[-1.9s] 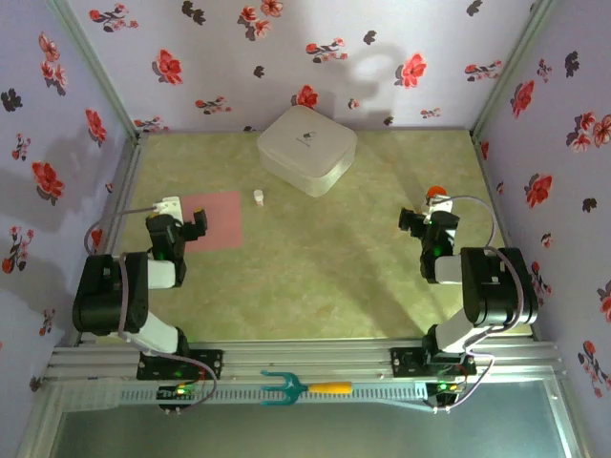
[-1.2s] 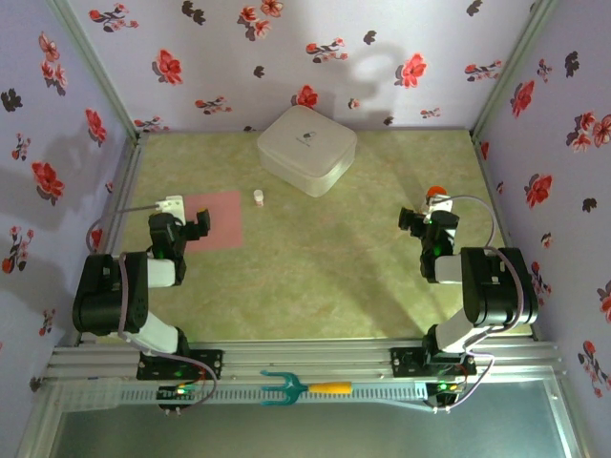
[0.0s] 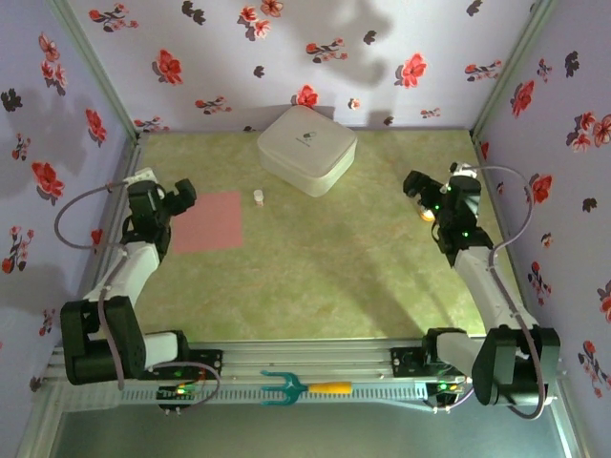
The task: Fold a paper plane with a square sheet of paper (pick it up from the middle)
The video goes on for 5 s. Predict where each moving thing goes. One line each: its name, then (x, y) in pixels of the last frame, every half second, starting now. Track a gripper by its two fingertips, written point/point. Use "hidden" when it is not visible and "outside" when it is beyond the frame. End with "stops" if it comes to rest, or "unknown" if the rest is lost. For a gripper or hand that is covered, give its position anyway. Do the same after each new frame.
pink paper sheet: (208, 221) (208, 221) (211, 224) (223, 239) (235, 253) (252, 263) (272, 266) stops
robot's left gripper: (152, 199)/(183, 184) (200, 209)/(224, 194) (214, 225)/(238, 211) (239, 252)/(263, 238) (237, 247)/(266, 237) (252, 253)/(282, 247) (274, 255)/(305, 252) (262, 249)/(294, 248) (259, 251)/(292, 251) (261, 254)/(294, 257) (255, 258)/(286, 265)
robot's right gripper: (415, 176)/(444, 191) (370, 208)/(393, 223) (367, 213)/(390, 228) (365, 221)/(389, 238) (361, 224)/(384, 241) (359, 228)/(382, 245) (364, 231)/(389, 248) (365, 229)/(389, 246) (362, 232)/(386, 249) (362, 233)/(386, 251) (359, 235)/(383, 253)

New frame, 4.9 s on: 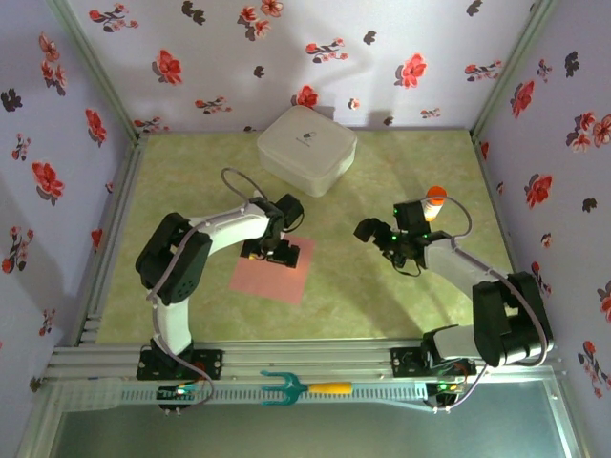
pink paper sheet: (273, 267) (273, 267) (273, 267) (273, 267) (275, 264) (281, 259) (294, 251) (315, 241) (326, 241) (320, 247) (314, 252)
robot's left gripper: (255, 257)/(287, 264) (258, 259)/(289, 265) (260, 259)/(290, 266) (261, 259)/(290, 265) (271, 258)/(289, 262) (280, 252)/(291, 253) (294, 250)/(303, 250) (314, 238)/(321, 235) (321, 236)/(326, 233) (310, 244)/(316, 240) (301, 254)/(310, 249)
robot's right gripper: (359, 234)/(383, 252) (359, 237)/(382, 255) (359, 237)/(382, 255) (359, 236)/(383, 254) (360, 236)/(385, 254) (365, 234)/(389, 252) (372, 227)/(397, 247) (374, 224)/(399, 244) (377, 221)/(401, 241) (372, 223)/(396, 243) (360, 229)/(382, 248)

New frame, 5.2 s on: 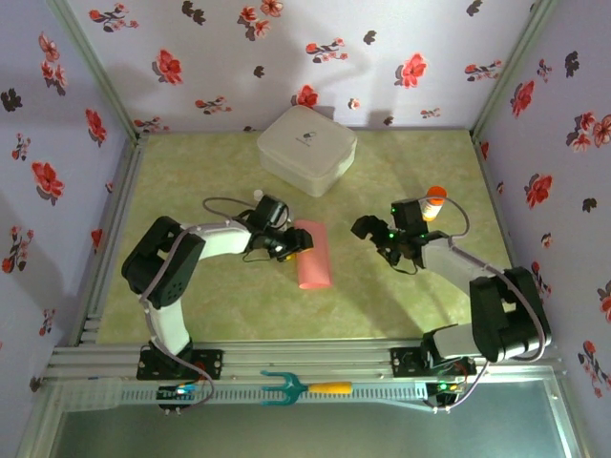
robot's right gripper: (356, 231)/(377, 249) (344, 244)/(353, 251) (334, 250)/(334, 251) (324, 252)/(325, 252) (327, 255)/(328, 255) (328, 255)/(328, 255) (328, 255)/(328, 255) (328, 255)/(328, 255) (336, 242)/(339, 245) (354, 238)/(357, 241) (353, 239)/(357, 243)

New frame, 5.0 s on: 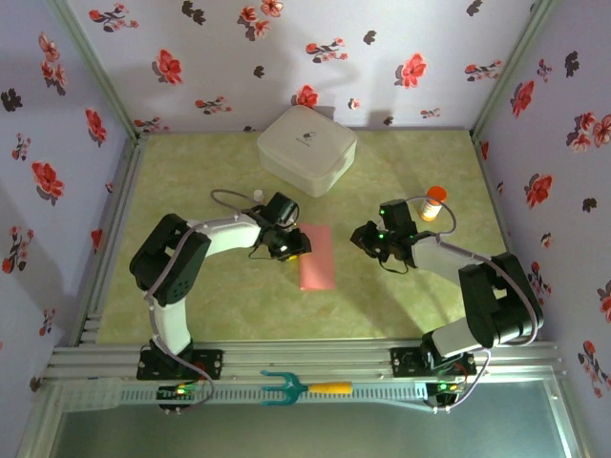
robot's left gripper: (298, 255)/(307, 252) (298, 255)/(307, 252) (298, 255)/(308, 252) (298, 255)/(308, 252) (298, 255)/(308, 252) (298, 255)/(308, 252) (298, 254)/(310, 251) (308, 227)/(310, 226) (320, 236)/(320, 236) (319, 242)/(320, 242) (320, 245)/(320, 244)
robot's right gripper: (353, 239)/(357, 243) (353, 240)/(357, 244) (352, 241)/(356, 244) (349, 242)/(352, 244) (330, 245)/(331, 245) (323, 251)/(323, 252) (327, 255)/(328, 255) (335, 252)/(336, 252) stops

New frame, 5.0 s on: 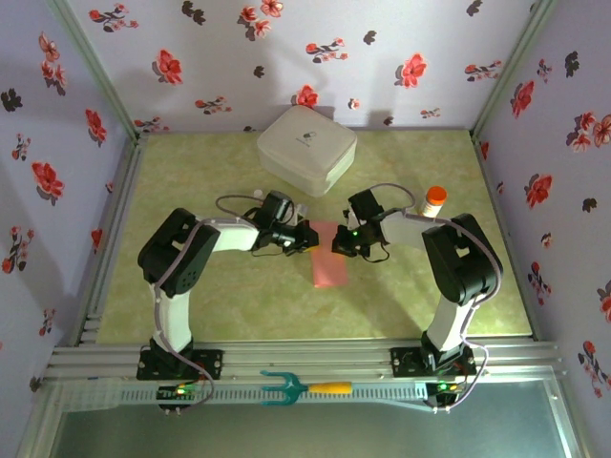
robot's left gripper: (320, 245)/(321, 244) (315, 249)/(315, 249) (316, 239)/(316, 239) (313, 239)/(313, 239) (312, 236)/(312, 236) (313, 229)/(313, 229) (310, 229)/(311, 229) (306, 224)/(306, 224) (301, 216)/(301, 216) (314, 219)/(314, 219) (321, 244)/(321, 244)

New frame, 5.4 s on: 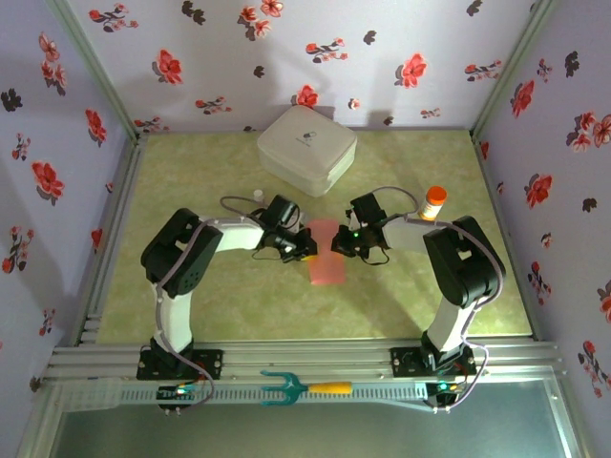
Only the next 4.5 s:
robot's left gripper: (317, 255)/(318, 255) (313, 252)/(313, 252) (320, 261)/(320, 261) (315, 266)/(316, 265) (321, 268)/(321, 268) (317, 275)/(318, 275) (318, 279)/(319, 279) (317, 282)/(317, 282) (313, 289)/(314, 289) (313, 242)/(314, 241)

